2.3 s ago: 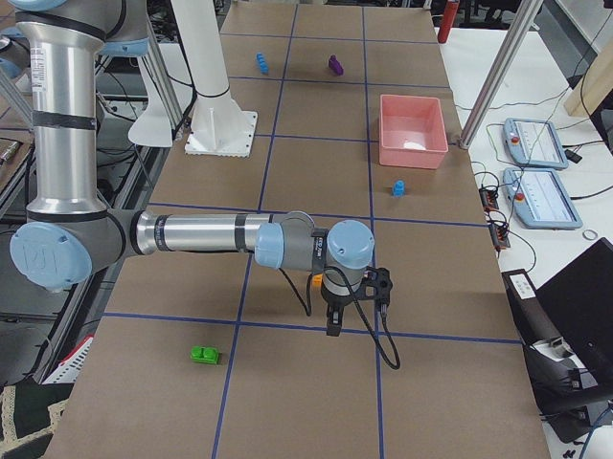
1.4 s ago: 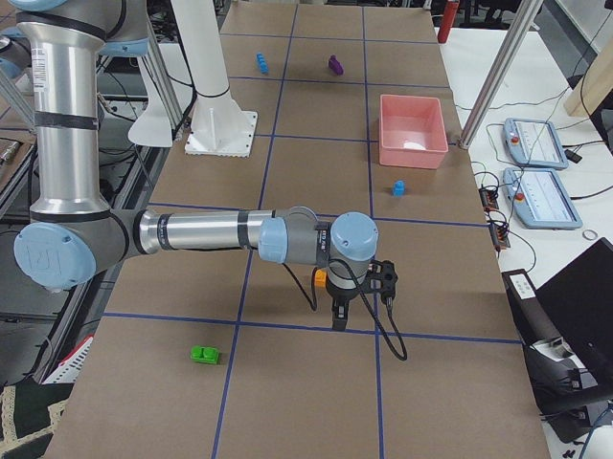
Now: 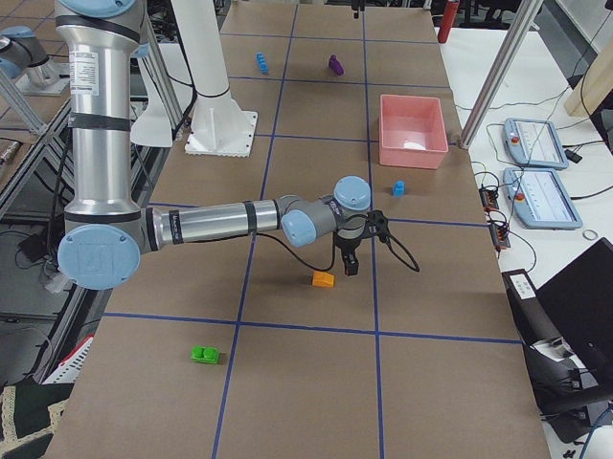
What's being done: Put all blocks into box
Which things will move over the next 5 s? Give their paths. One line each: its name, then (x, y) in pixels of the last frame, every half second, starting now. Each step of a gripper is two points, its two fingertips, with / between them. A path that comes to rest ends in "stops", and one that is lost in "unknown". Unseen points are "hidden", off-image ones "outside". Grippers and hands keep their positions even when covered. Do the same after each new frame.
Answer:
orange block: (323, 279) (323, 279) (323, 279) (323, 282) (331, 269) (348, 237) (364, 194) (380, 149) (392, 125) (402, 112) (410, 103)
robot's left gripper: (361, 14)/(355, 21) (361, 14)/(355, 20) (361, 13)/(355, 20) (360, 13)/(354, 19) (359, 11)/(353, 17) (356, 22)/(350, 28) (352, 39)/(342, 46) (343, 53)/(331, 60) (339, 60)/(327, 67) (337, 63)/(326, 69) (333, 66)/(329, 68)
robot's right gripper: (341, 246)/(348, 273) (331, 259)/(337, 285) (324, 263)/(329, 288) (318, 276)/(320, 291) (319, 270)/(321, 280) (337, 235)/(338, 245) (362, 193)/(363, 203) (379, 141)/(376, 150) (384, 115)/(380, 123) (397, 98)/(392, 105) (404, 97)/(399, 104)

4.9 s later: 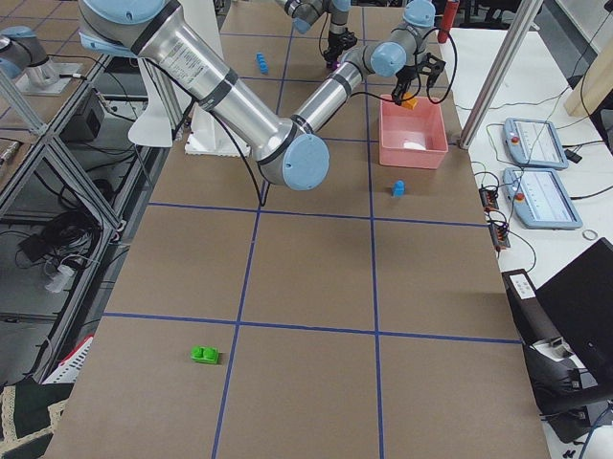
orange block: (409, 101) (413, 108) (416, 114) (417, 121) (410, 130) (406, 136) hidden hidden hidden hidden hidden
purple block: (335, 65) (339, 58) (342, 51) (351, 46) (373, 47) (392, 54) (406, 75) (414, 86) (414, 89) (415, 92) (414, 106)
small blue block: (398, 188) (398, 188) (398, 188) (398, 188) (398, 188) (398, 189) (398, 189) (400, 188) (402, 185) (404, 182) (412, 149)
robot's left gripper: (333, 66)/(328, 69) (335, 61)/(330, 64) (337, 52)/(334, 54) (344, 47)/(341, 48) (363, 47)/(362, 47) (391, 58)/(391, 59) (406, 86)/(408, 88) (406, 92)/(407, 94) (408, 95)/(410, 96) (408, 98)/(409, 100) (409, 101)/(413, 106)
robot's right gripper: (402, 98)/(398, 105) (417, 97)/(414, 104) (421, 108)/(419, 115) (418, 105)/(416, 118) (413, 112)/(414, 128) (415, 163)/(421, 180) (411, 178)/(417, 195) (399, 183)/(405, 199) (396, 186)/(399, 196) (405, 177)/(406, 184) (422, 144)/(424, 151)

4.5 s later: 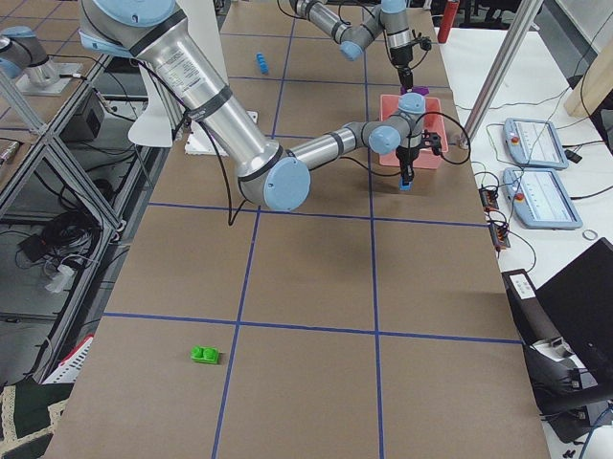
purple block: (415, 92) (414, 106) (414, 120) (414, 126) stops
small blue block: (404, 183) (412, 150) (419, 117) (418, 107) (411, 116) (404, 123) (397, 123) (391, 122) stops
robot's left gripper: (408, 98)/(409, 100) (409, 101)/(413, 106) (411, 84)/(415, 89) (403, 44)/(407, 47) (390, 34)/(393, 38) (375, 28)/(375, 36) (344, 23)/(338, 35) (316, 45)/(305, 54) (296, 49)/(282, 56) (284, 54)/(270, 59) (276, 55)/(262, 61)
robot's right gripper: (404, 178)/(406, 184) (421, 146)/(423, 153) (428, 108)/(428, 115) (418, 96)/(417, 103) (412, 105)/(413, 111) (411, 97)/(412, 111) (414, 90)/(415, 108) (415, 99)/(416, 115) (410, 126)/(412, 143) (406, 136)/(408, 154) (404, 137)/(407, 155)

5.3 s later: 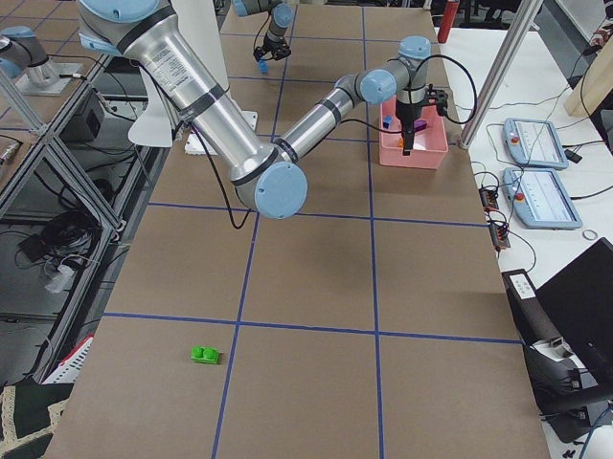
long blue block: (262, 63) (262, 63) (262, 63) (262, 64) (264, 62) (272, 54) (280, 45) (293, 37) (325, 29) (355, 28) (379, 42)
robot's left gripper: (271, 57)/(257, 62) (269, 59)/(255, 65) (268, 61)/(255, 66) (267, 61)/(255, 66) (264, 64)/(257, 67) (262, 61)/(257, 63) (270, 51)/(266, 53) (295, 34)/(291, 37) (335, 23)/(332, 26) (358, 23)/(357, 26) (388, 37)/(388, 40)
robot's right gripper: (404, 137)/(406, 155) (404, 137)/(406, 155) (398, 144)/(400, 163) (387, 154)/(388, 174) (384, 156)/(386, 175) (386, 157)/(388, 177) (385, 165)/(389, 184) (360, 186)/(365, 206) (316, 231)/(321, 256) (270, 286)/(272, 316) (229, 320)/(228, 353)

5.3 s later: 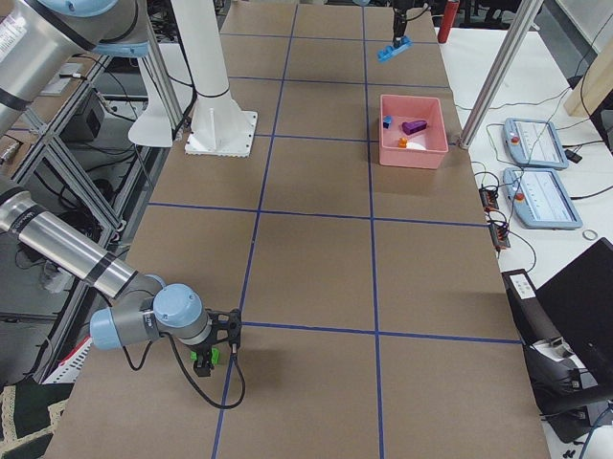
long blue block: (394, 50) (394, 52) (395, 55) (395, 57) (395, 57) (395, 57) (398, 63) (410, 82) (416, 101) (413, 121) (411, 137)
green block: (204, 355) hidden hidden hidden hidden hidden hidden hidden hidden hidden (378, 146)
robot's left gripper: (394, 46)/(394, 49) (395, 54)/(396, 57) (395, 54)/(396, 57) (396, 54)/(396, 56) (396, 53)/(396, 56) (396, 53)/(396, 56) (395, 55)/(396, 58) (409, 76)/(410, 79) (416, 94)/(417, 98) (407, 82)/(410, 91) (387, 54)/(387, 63)
robot's right gripper: (214, 333)/(211, 367) (214, 333)/(212, 367) (218, 338)/(216, 372) (219, 336)/(217, 370) (219, 341)/(218, 364) (220, 340)/(220, 352) (226, 319)/(226, 331) (250, 296)/(248, 308) (293, 283)/(291, 295) (353, 227)/(350, 239) (395, 131)/(393, 141)

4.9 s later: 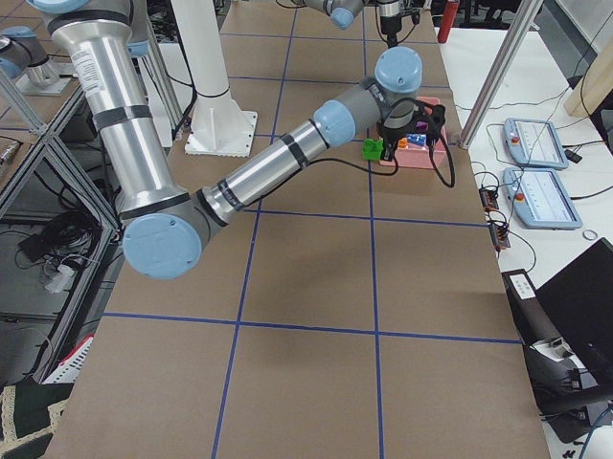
green block: (375, 149) (389, 133) (403, 116) (412, 109) (409, 126) (406, 141) hidden hidden hidden hidden (406, 141)
robot's left gripper: (392, 60)/(394, 69) (374, 34)/(370, 44) (366, 27)/(362, 38) (365, 27)/(360, 37) (364, 27)/(360, 38) (367, 26)/(364, 37) (366, 23)/(363, 36) (360, 18)/(358, 31) (346, 4)/(343, 15) outside/(334, 4) outside/(337, 0)
robot's right gripper: (392, 147)/(389, 159) (413, 82)/(411, 91) (426, 82)/(424, 89) (422, 104)/(421, 110) (420, 99)/(419, 111) (425, 81)/(428, 98) (411, 114)/(425, 129) (393, 180)/(405, 203) (370, 239)/(377, 267) (339, 282)/(345, 313) (323, 291)/(325, 324)

